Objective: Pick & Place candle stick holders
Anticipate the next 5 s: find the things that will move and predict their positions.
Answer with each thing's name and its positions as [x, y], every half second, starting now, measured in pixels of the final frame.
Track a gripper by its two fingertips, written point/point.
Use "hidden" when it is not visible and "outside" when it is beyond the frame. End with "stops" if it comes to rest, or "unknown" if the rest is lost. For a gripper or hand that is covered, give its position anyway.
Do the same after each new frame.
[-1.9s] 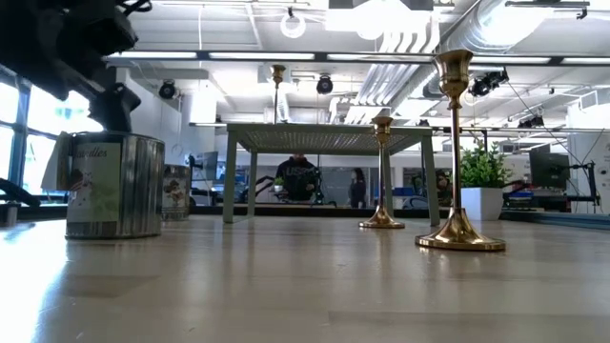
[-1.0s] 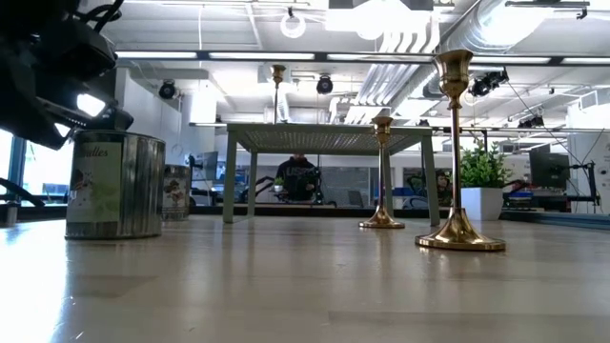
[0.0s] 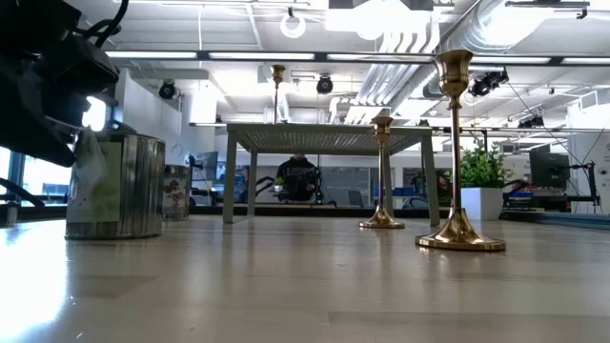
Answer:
metal can with green label and paper tag: [115, 185] [118, 185] [122, 186] [130, 182] [138, 178] [144, 179] [145, 179] [145, 179] [145, 179] [143, 179] [133, 177]
robot's left gripper: [137, 175]/[70, 160] [155, 184]/[92, 175] [153, 192]/[92, 188] [161, 190]/[109, 176] [166, 193]/[112, 178] [174, 197]/[117, 183] [174, 197]/[116, 185] [174, 198]/[117, 186] [174, 198]/[117, 186] [172, 199]/[115, 185] [166, 199]/[102, 181]

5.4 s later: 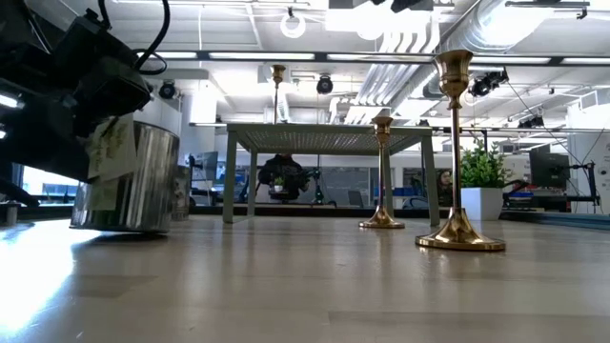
metal can with green label and paper tag: [126, 175] [115, 176] [113, 177] [128, 163] [177, 99] [237, 20] [265, 6] [269, 8] [279, 3] [287, 1] [290, 0]
robot's left gripper: [160, 196]/[86, 180] [150, 200]/[65, 186] [155, 199]/[69, 189] [157, 194]/[71, 177] [211, 95]/[163, 78] outside outside outside outside outside outside
robot's right gripper: [373, 6]/[392, 13] outside outside outside outside outside outside outside outside outside outside/[284, 16]

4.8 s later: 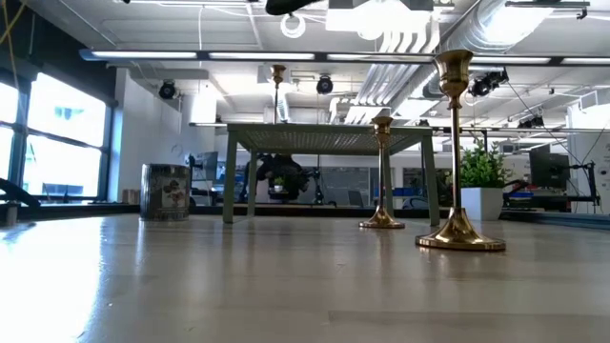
metal can with green label and paper tag: [291, 0] [290, 0] [289, 0] [289, 1] [288, 0] hidden hidden hidden hidden hidden [358, 22]
robot's right gripper: outside/[291, 5] outside/[276, 10] outside/[281, 5] outside/[283, 7] outside outside outside outside outside outside [335, 38]/[355, 43]

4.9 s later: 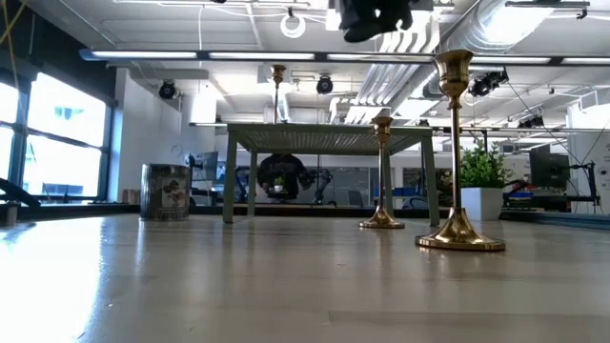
metal can with green label and paper tag: [363, 15] [335, 49] [364, 71] [379, 92] [379, 108] [374, 112] stops
robot's left gripper: outside outside outside outside outside outside outside outside outside outside [247, 8]/outside
robot's right gripper: [339, 26]/[359, 33] [317, 57]/[334, 64] [346, 81]/[362, 90] [368, 114]/[384, 122] [362, 126]/[377, 134] [355, 133]/[370, 141] [353, 130]/[369, 138] [355, 107]/[371, 115] [343, 77]/[358, 85] [346, 21]/[358, 31] outside

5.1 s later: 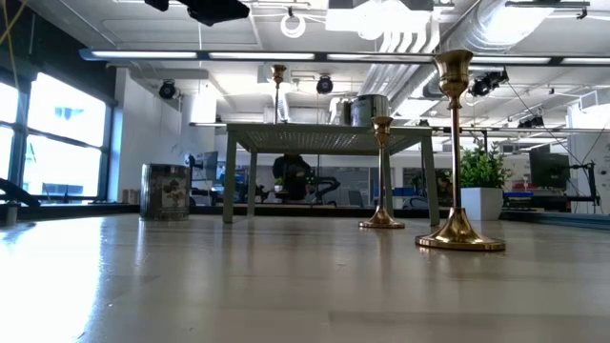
tall brass candlestick holder: [457, 152] [457, 152] [457, 152] [457, 152] [457, 152] [457, 152] [456, 149] [451, 137] [435, 107] [413, 67] [400, 43]
robot's left gripper: [248, 10]/outside [269, 16]/outside [270, 17]/outside [274, 31]/outside [277, 53]/[250, 21] [277, 58]/[256, 26] [277, 61]/[262, 35] [276, 64]/[267, 42] [277, 62]/[270, 44] [330, 56]/[327, 22] [336, 80]/[348, 55]
robot's right gripper: outside [487, 45]/[451, 81] [502, 102]/[463, 129] [459, 143]/[431, 160] [422, 121]/[403, 138] [408, 107]/[393, 120] [401, 89]/[393, 99] [405, 66]/[400, 74] [382, 22]/[378, 29] outside outside

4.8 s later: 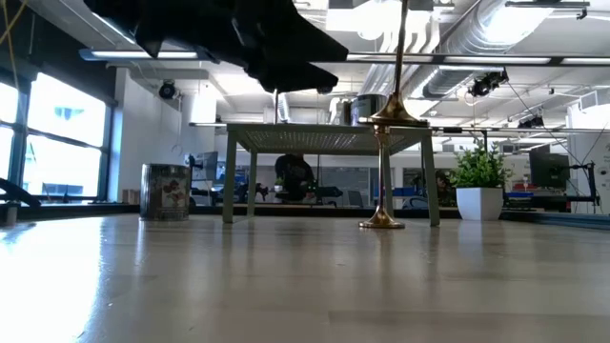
tall brass candlestick holder: [400, 43] [399, 42] [398, 41] [398, 41] [399, 43] [400, 29] [385, 47] [298, 0] hidden [263, 23] [275, 68]
robot's left gripper: [337, 81]/[346, 57] [346, 68]/[346, 21] [387, 68]/[392, 27] [425, 63]/[431, 35] [425, 61]/[425, 61] [426, 58]/[426, 57] [410, 59]/[410, 59] outside outside [280, 23]/[280, 23] [289, 77]/[289, 77]

